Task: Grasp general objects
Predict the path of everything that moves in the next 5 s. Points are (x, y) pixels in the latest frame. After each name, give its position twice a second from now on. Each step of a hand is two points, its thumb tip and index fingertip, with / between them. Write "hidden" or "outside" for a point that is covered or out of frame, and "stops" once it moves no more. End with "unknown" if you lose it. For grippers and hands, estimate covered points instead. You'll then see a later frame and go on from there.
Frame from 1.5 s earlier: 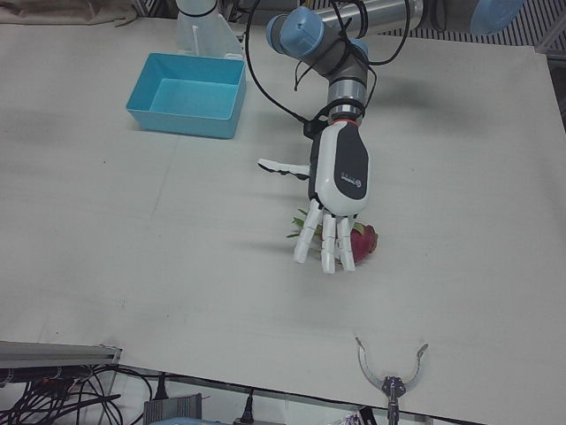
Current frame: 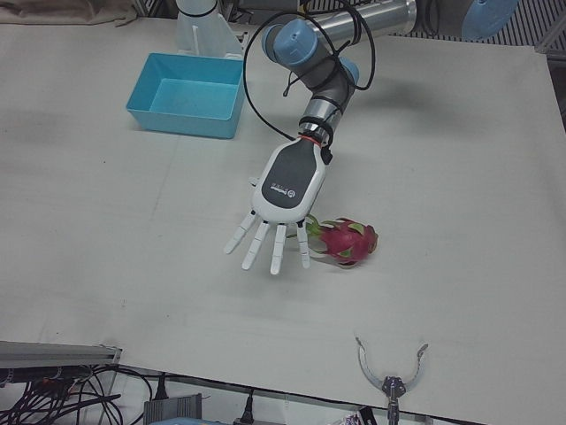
pink dragon fruit: (343, 241) (343, 241) (343, 241) (343, 241) (343, 241) (343, 241) (334, 228) (324, 214) (314, 199) (289, 176) (263, 152)
white five-fingered robot hand: (253, 183)/(227, 251) (274, 191)/(255, 258) (296, 199)/(282, 265) (311, 206)/(302, 271) (316, 210)/(308, 275) (318, 212)/(310, 275) (315, 215)/(313, 264) (312, 219)/(317, 251) (309, 223)/(320, 239) (281, 196)/(292, 212) (252, 167)/(261, 184)

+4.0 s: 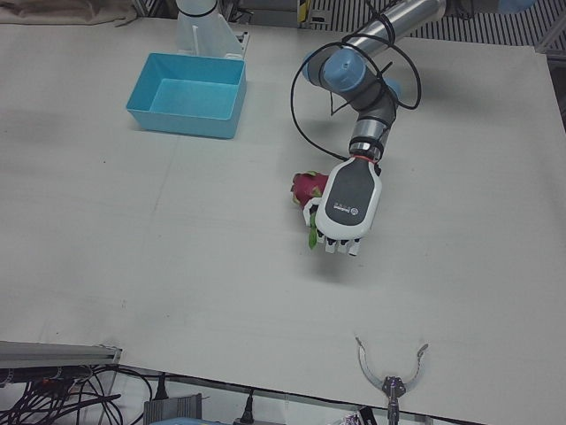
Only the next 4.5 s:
pink dragon fruit: (313, 198) (287, 174) (261, 150) (220, 112) (163, 58) (145, 36) hidden hidden hidden (139, 89)
white five-fingered robot hand: (309, 223)/(320, 238) (279, 194)/(289, 210) (249, 164)/(259, 182) (201, 122)/(208, 139) (133, 63)/(133, 79) (116, 38)/(112, 54) (91, 15)/(82, 20) (78, 3)/(60, 3) (75, 2)/(45, 1) (73, 2)/(35, 0)

